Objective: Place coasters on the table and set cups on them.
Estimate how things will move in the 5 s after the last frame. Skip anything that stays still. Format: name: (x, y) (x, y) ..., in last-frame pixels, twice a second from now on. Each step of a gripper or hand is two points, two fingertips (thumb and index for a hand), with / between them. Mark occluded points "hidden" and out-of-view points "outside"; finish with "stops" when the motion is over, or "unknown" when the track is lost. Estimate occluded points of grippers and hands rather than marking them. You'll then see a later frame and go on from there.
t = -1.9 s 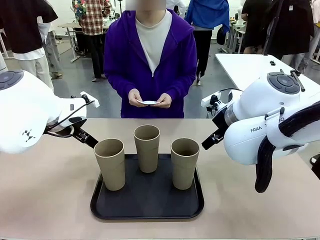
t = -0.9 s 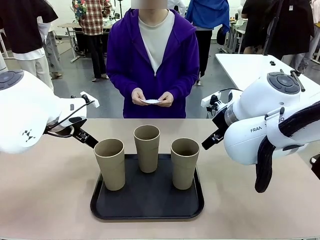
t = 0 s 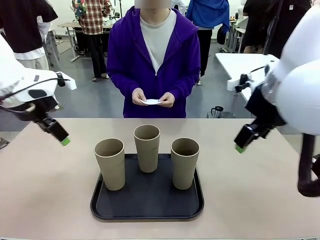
white scalloped coaster: (153, 101) (151, 102) (151, 102) (151, 103) (151, 103) (152, 103) (169, 107) (224, 129) (238, 136) (241, 137) (241, 137)
white scalloped coaster: (150, 101) (150, 102) (150, 102) (149, 103) (149, 103) (149, 103) (150, 103) (149, 103) (149, 103) (148, 102) (143, 102)
hand on the left: (146, 101)/(149, 105) (145, 101)/(147, 106) (144, 101)/(147, 106) (144, 102)/(147, 106) (143, 102)/(146, 106) (144, 102)/(147, 107) (144, 102)/(149, 106) (144, 101)/(148, 106) (143, 101)/(148, 106) (142, 101)/(148, 105) (137, 102)/(144, 105)
hand on the right: (159, 101)/(157, 104) (158, 101)/(155, 104) (158, 101)/(155, 105) (158, 102)/(155, 106) (158, 102)/(154, 106) (160, 102)/(155, 106) (177, 104)/(171, 109) (224, 124)/(227, 124) (209, 118)/(212, 121) (178, 104)/(177, 113) (150, 102)/(148, 105)
robot's left gripper: (70, 143)/(53, 129) (70, 143)/(53, 129) (66, 122)/(59, 121) outside/(15, 118) (18, 112)/(28, 134) (22, 120)/(26, 142) stops
robot's right gripper: (291, 142)/(267, 157) (291, 143)/(267, 157) (297, 131)/(288, 119) outside outside (317, 152)/outside (317, 158)/outside stops

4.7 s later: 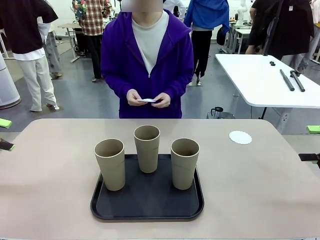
hand on the left: (141, 100)/(146, 103) (135, 103)/(142, 106) (137, 103)/(143, 106) (142, 102)/(148, 106) (144, 102)/(149, 106) (142, 101)/(147, 104) stops
hand on the right: (154, 100)/(151, 104) (148, 103)/(146, 106) (150, 103)/(147, 106) (154, 102)/(151, 106) (155, 102)/(153, 105) (154, 100)/(151, 104) stops
robot's right gripper: (318, 157)/outside (318, 157)/outside (318, 157)/outside (316, 152)/outside (289, 139)/(283, 134) (271, 135)/(265, 150) (269, 136)/(264, 151) (253, 128)/(258, 142) (238, 128)/(245, 141) (239, 149)/(256, 164) (239, 148)/(256, 163)

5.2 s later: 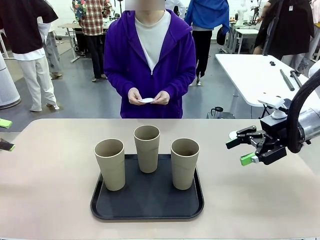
tall beige cup: (185, 164) (185, 164) (185, 164) (185, 164) (185, 164) (185, 164) (185, 164) (184, 164) (184, 166) (186, 160) (198, 115)
robot's right gripper: (238, 146)/(253, 162) (227, 147)/(239, 165) (219, 153)/(229, 168) (208, 155)/(218, 170) (204, 156)/(213, 172) (198, 160)/(207, 176) (192, 163)/(201, 179) (185, 166)/(195, 182) (182, 170)/(193, 185) (185, 157)/(195, 171) (201, 109)/(212, 123)

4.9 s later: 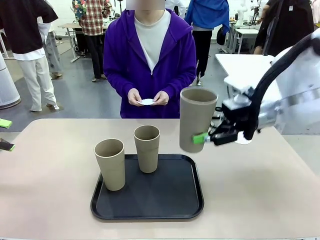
tall beige cup: (197, 119) (204, 99) (216, 89) (263, 56) (266, 51) (266, 52) (266, 61) (263, 86) (259, 98) (251, 109) (246, 118)
robot's right gripper: (197, 116)/(209, 130) (201, 109)/(213, 123) (227, 87)/(233, 97) (267, 58)/(267, 62) (269, 56)/(267, 58) (268, 56)/(267, 59) (267, 70)/(267, 74) (263, 92)/(265, 97) (257, 104)/(260, 110) (248, 115)/(253, 121) (245, 121)/(250, 127)

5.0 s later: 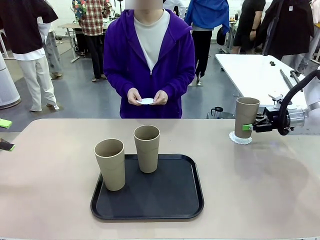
robot's right gripper: (245, 121)/(250, 127) (246, 121)/(250, 127) (244, 122)/(249, 129) (244, 122)/(249, 129) (243, 124)/(248, 131) (244, 124)/(249, 132) (244, 124)/(250, 132) (244, 125)/(250, 134) (245, 128)/(251, 136) (252, 128)/(257, 137) (267, 123)/(270, 132)

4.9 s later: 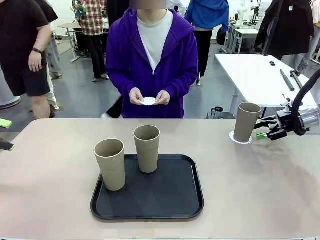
robot's right gripper: (263, 126)/(268, 135) (291, 105)/(283, 111) (293, 101)/(279, 106) (299, 97)/(281, 102) (299, 97)/(282, 102) (298, 97)/(281, 102) (302, 101)/(284, 105) (316, 134)/(304, 131) outside outside outside

